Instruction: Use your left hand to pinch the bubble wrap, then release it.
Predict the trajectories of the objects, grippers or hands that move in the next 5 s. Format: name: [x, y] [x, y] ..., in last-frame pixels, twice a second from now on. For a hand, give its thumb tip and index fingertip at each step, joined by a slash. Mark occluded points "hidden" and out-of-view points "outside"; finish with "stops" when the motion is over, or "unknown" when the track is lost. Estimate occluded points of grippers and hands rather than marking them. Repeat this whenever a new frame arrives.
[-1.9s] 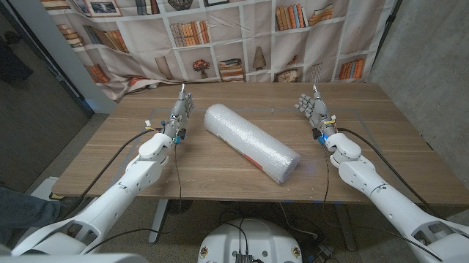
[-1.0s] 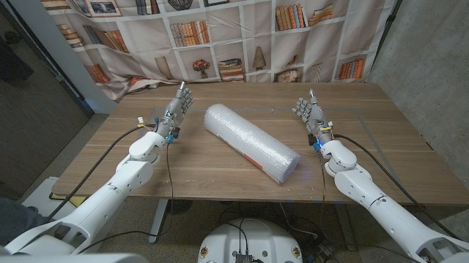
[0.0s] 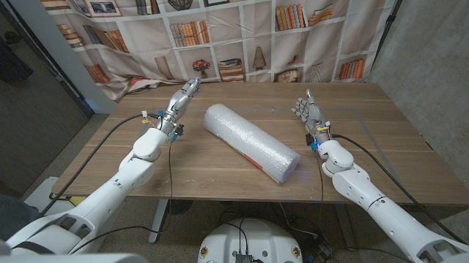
left robot hand: [199, 80]/[199, 77] [204, 85]/[204, 75] [212, 90]/[210, 77] [222, 100]/[218, 79] [231, 109]/[228, 81] [235, 117]/[235, 85] [235, 125]/[240, 90] [236, 133]/[247, 97] [237, 140]/[254, 105] [237, 142]/[257, 110] [237, 143]/[258, 114]

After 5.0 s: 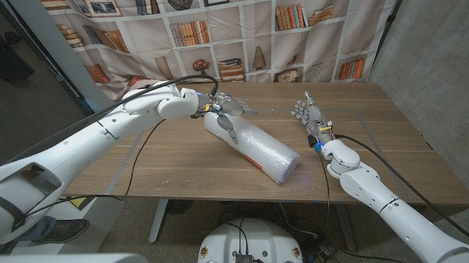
bubble wrap roll: [251, 142] [251, 142] [251, 142] [251, 142] [252, 142] [252, 141] [251, 140] [251, 138] [251, 134] [251, 131] [253, 129]
left robot hand: [237, 143]/[258, 114] [237, 147]/[259, 120] [240, 150]/[259, 125] [240, 151]/[257, 127] [241, 152]/[257, 128] [241, 153]/[256, 129] [240, 152]/[254, 128] [239, 148]/[255, 126] [240, 143]/[255, 121] [241, 138]/[255, 115] [242, 135]/[255, 112]

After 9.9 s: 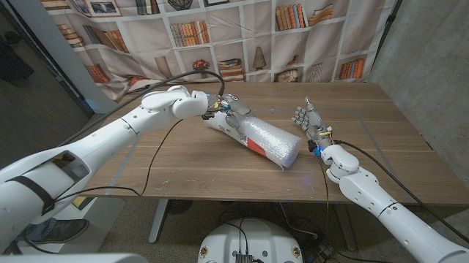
left robot hand: [244, 140]/[254, 117] [244, 141]/[255, 119] [243, 143]/[256, 120] [244, 143]/[260, 117] [245, 142]/[264, 112] [248, 131]/[262, 101] [245, 102]/[249, 76] [222, 80]/[219, 63] [204, 86]/[202, 70] [187, 93]/[185, 77] [176, 97]/[174, 82]
right robot hand: [306, 97]/[298, 107] [306, 98]/[297, 109] [306, 99]/[297, 110] [305, 99]/[297, 110] [305, 98]/[297, 109] [305, 97]/[297, 108] [305, 97]/[297, 108] [304, 96]/[296, 107] [303, 93]/[295, 103] [302, 89]/[293, 99] [301, 87]/[292, 96]

